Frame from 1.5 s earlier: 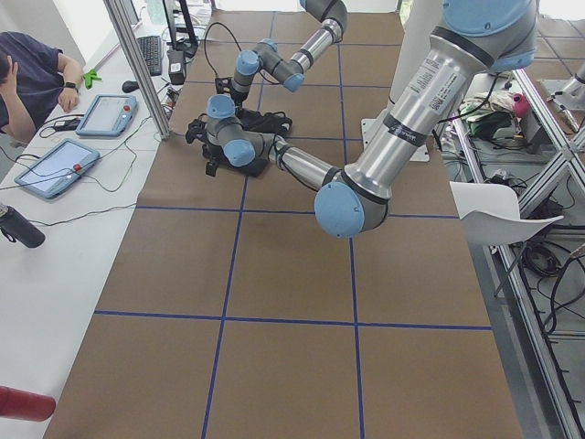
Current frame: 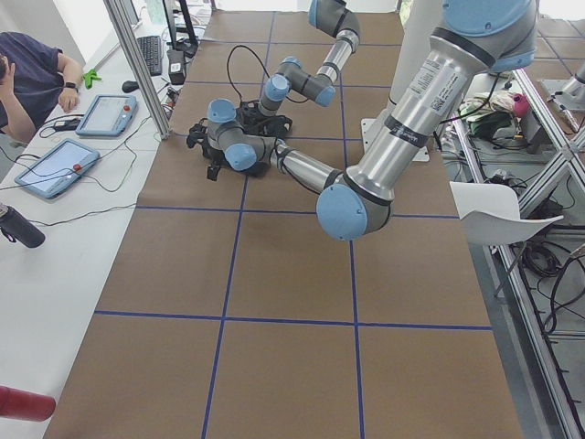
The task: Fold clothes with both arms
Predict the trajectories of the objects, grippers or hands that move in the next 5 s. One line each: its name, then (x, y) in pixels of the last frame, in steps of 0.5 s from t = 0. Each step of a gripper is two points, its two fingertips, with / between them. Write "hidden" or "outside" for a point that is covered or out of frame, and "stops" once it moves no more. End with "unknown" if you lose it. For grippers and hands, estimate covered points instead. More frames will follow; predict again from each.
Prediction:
robot's left gripper: (214, 179)/(223, 161) (214, 179)/(223, 160) (214, 179)/(223, 160) (214, 179)/(223, 160) (214, 178)/(223, 160) (210, 181)/(220, 162) (200, 211)/(215, 192) (206, 270)/(223, 246) (239, 323)/(250, 292) (266, 336)/(273, 302) (291, 321)/(297, 287)
robot's right gripper: (258, 137)/(255, 125) (257, 135)/(255, 127) (246, 123)/(246, 123) (234, 112)/(234, 112) (227, 117)/(226, 109) (224, 104)/(221, 89) (235, 80)/(232, 67) (252, 57)/(247, 46) (266, 32)/(261, 23) (278, 18)/(274, 10) (285, 14)/(282, 7)

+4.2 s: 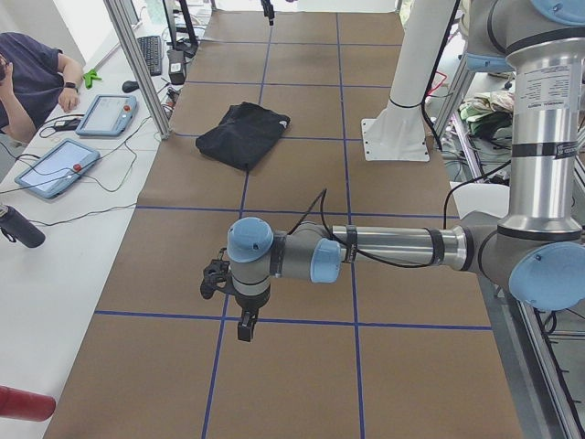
robot's left gripper: (251, 336)/(260, 303) (281, 332)/(288, 298) (292, 314)/(298, 280) (291, 322)/(297, 288) stops
robot's right gripper: (272, 24)/(267, 16) (283, 16)/(279, 9) (287, 14)/(284, 7) (292, 11)/(289, 4) (299, 6)/outside stops

